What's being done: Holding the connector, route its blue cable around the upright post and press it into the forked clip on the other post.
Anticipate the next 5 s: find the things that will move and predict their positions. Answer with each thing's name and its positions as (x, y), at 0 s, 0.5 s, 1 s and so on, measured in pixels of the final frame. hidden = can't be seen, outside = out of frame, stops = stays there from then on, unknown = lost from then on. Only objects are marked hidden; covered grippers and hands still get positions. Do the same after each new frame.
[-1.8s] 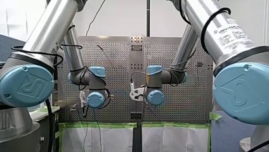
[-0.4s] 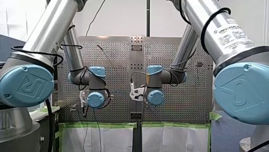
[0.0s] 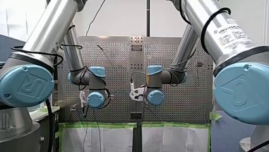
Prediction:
robot's right gripper: (144, 90) (144, 90) (144, 90) (144, 90) (144, 90) (144, 90) (144, 90) (144, 89) (145, 90) (149, 93) (148, 91)

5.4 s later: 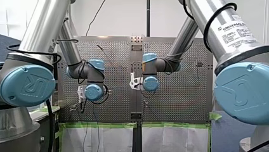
blue cable with connector: (96, 114) (96, 108) (95, 103) (94, 98) (93, 93) (92, 88) (89, 84) (85, 81) (84, 83) (85, 85) (86, 88)
robot's left gripper: (104, 90) (105, 78) (102, 67) (101, 53) (99, 44) (98, 39) (96, 32) (92, 28) (89, 36) (88, 42) (89, 50)
robot's right gripper: (146, 82) (146, 76) (144, 67) (143, 63) (140, 54) (137, 46) (135, 41) (135, 38) (134, 36) (132, 42) (132, 47)

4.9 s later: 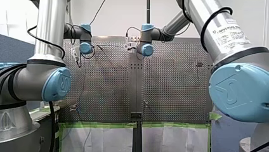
blue cable with connector: (86, 87) (86, 89) (87, 90) (89, 91) (90, 91) (93, 89) (95, 88) (96, 88) (99, 90) (100, 93) (102, 95)
robot's left gripper: (90, 50) (90, 54) (93, 54) (92, 54) (93, 56) stops
robot's right gripper: (132, 46) (135, 54) (137, 65) (135, 73) (135, 82) (136, 98) (138, 107) (143, 116) (148, 129) (152, 142) (156, 149)

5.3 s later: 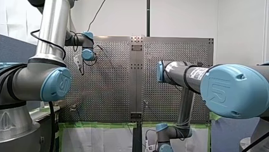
blue cable with connector: (103, 97) (104, 95) (104, 94) (104, 93) (105, 92) stops
robot's left gripper: (92, 57) (92, 57) (91, 57) (91, 57) (92, 58) (91, 58) (92, 58) (92, 58) (91, 59) (88, 63) (86, 65)
robot's right gripper: (159, 149) (160, 139) (162, 129) (163, 119) (163, 110) (167, 107) stops

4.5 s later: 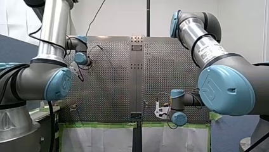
robot's left gripper: (88, 63) (86, 65) (85, 68) (84, 73) (86, 75) (91, 76) (91, 72) (93, 68) (89, 62) (86, 55) (83, 44)

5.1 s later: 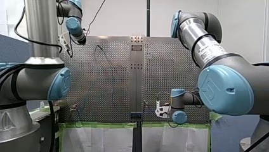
robot's left gripper: (82, 42) (85, 26) (94, 32) (94, 37) (91, 38) (90, 38) (90, 39) (91, 36) (100, 36) (108, 40) (112, 43)

